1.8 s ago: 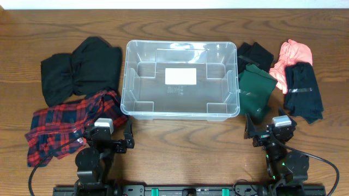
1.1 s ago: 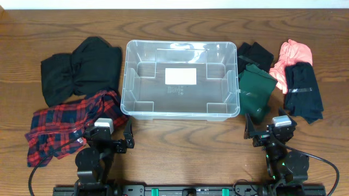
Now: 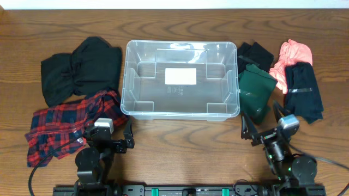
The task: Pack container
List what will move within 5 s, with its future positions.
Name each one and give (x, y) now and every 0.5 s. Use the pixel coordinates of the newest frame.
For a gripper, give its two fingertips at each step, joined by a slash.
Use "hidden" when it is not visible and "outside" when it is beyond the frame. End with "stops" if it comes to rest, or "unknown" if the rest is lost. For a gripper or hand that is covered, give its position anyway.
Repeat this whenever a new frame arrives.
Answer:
folded green cloth: (256, 93) (256, 93) (256, 93) (256, 93) (255, 90) (246, 85) (221, 87) (195, 89) (199, 88) (203, 86) (204, 86)
right gripper: (243, 112)/(275, 102) (249, 73)/(273, 68) (258, 76)/(274, 67) (258, 80)/(269, 69) (251, 83)/(259, 74) (245, 81)/(250, 76) (220, 79)/(225, 74) (195, 78)/(200, 72) (252, 82)/(259, 75) (309, 86)/(319, 77) (307, 91)/(319, 85)

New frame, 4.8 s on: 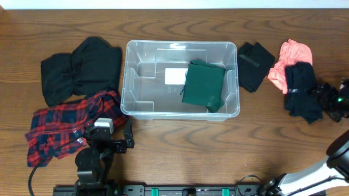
taped navy cloth: (303, 92) (296, 90) (288, 88) (286, 88) (282, 88) (237, 87) (193, 86) (158, 86) (163, 87) stops
right gripper: (310, 91)/(323, 85) (301, 91)/(314, 84) (292, 91)/(304, 82) (297, 90)/(306, 81) (294, 93)/(299, 83) (244, 89)/(250, 81) (194, 86)/(200, 79) (167, 79)/(174, 72) (231, 58)/(240, 47) (288, 67)/(298, 61) (293, 70)/(303, 67)

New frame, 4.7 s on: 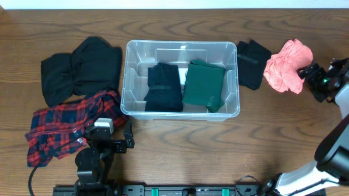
pink cloth: (288, 66) (283, 64) (278, 62) (266, 63) (226, 72) (186, 82) (181, 83) stops
small folded black cloth: (253, 64) (252, 64) (252, 64) (251, 64) (251, 64) (251, 64) (251, 64) (251, 64) (249, 65) (245, 66) (210, 71)
right gripper: (298, 72)/(308, 69) (291, 68)/(299, 65) (283, 63)/(291, 61) (270, 62)/(276, 60) (231, 75)/(236, 69) (192, 88)/(197, 79) (231, 74)/(238, 64) (270, 61)/(279, 50) (261, 64)/(267, 56) (251, 67)/(256, 59) (216, 70)/(220, 63)

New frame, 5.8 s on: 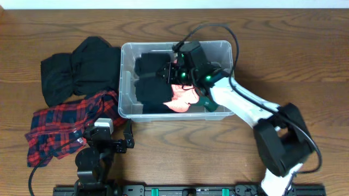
red plaid shirt: (74, 126) (74, 126) (74, 126) (74, 126) (74, 126) (74, 126) (74, 126) (74, 126) (76, 125) (79, 122) (81, 120)
left gripper: (89, 122)/(129, 121) (89, 122)/(129, 121) (89, 123)/(129, 121) (75, 125)/(115, 119) (34, 139)/(69, 120) (23, 131)/(50, 110) (23, 122)/(35, 125) (28, 132)/(29, 153) (36, 126)/(37, 150) (46, 121)/(49, 145) (50, 121)/(56, 145)
right gripper: (158, 74)/(163, 68) (204, 64)/(204, 51) (250, 59)/(248, 41) (286, 70)/(294, 56) stops

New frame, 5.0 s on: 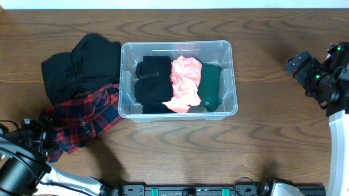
red plaid shirt: (81, 120) (81, 120) (80, 119) (81, 113) (81, 105) (75, 88) (87, 37) (178, 58) (186, 75) (178, 79) (177, 79)
large black garment: (82, 68) (82, 68) (82, 68) (84, 64) (86, 60) stops
left gripper: (50, 121)/(56, 145) (53, 127)/(61, 147) (59, 129)/(68, 145) (58, 119)/(65, 132) (59, 113)/(65, 122) (49, 97)/(54, 105) (63, 50)/(68, 58) (155, 52)/(156, 61) (182, 63)/(184, 71) (154, 66)/(160, 86) (104, 62)/(117, 86)

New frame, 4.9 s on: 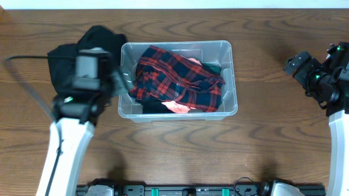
large black garment: (87, 60) (87, 60) (87, 60) (87, 60) (89, 58) (89, 54) (82, 42) (155, 70) (189, 59) (201, 49) (207, 50)
left gripper: (119, 63)/(130, 88) (55, 63)/(74, 79) (42, 76)/(57, 81) (48, 73)/(61, 76) (56, 73)/(66, 74) (62, 65)/(65, 67) (59, 39)/(62, 45) (142, 31)/(144, 35) (185, 23)/(187, 27) (203, 20)/(205, 24) (212, 21)/(214, 25)

